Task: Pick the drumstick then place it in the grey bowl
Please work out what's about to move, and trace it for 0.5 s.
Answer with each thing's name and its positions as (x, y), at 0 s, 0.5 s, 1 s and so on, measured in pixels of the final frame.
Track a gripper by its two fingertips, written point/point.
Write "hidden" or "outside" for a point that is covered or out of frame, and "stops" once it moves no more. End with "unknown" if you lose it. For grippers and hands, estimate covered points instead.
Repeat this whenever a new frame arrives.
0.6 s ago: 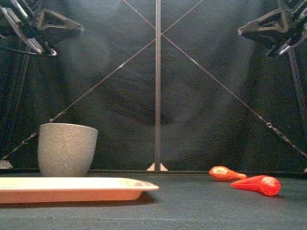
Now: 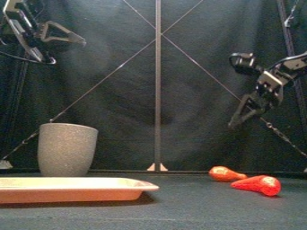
right gripper: (229, 126)/(231, 127) (238, 161)/(235, 160)

